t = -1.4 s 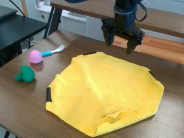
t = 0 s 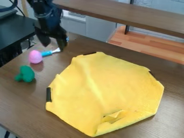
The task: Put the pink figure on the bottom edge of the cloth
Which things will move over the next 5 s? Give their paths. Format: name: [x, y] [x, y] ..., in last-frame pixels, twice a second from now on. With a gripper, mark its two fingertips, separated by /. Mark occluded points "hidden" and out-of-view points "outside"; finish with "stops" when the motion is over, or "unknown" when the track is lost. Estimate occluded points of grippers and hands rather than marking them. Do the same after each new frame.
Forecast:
pink egg-shaped figure: [35, 57] [35, 57] [35, 57] [35, 57] [36, 57] [38, 57] [44, 57] [64, 47] [93, 57] [117, 80] [114, 98]
black robot gripper: [46, 47]/[62, 51] [39, 48]/[56, 53] [33, 49]/[50, 54] [27, 50]/[43, 55] [29, 53]/[45, 58] [31, 55]/[47, 60] [37, 59]/[50, 63] [56, 49]/[70, 53] [86, 59]/[100, 64] [109, 80]/[123, 89] [107, 96]/[120, 107]

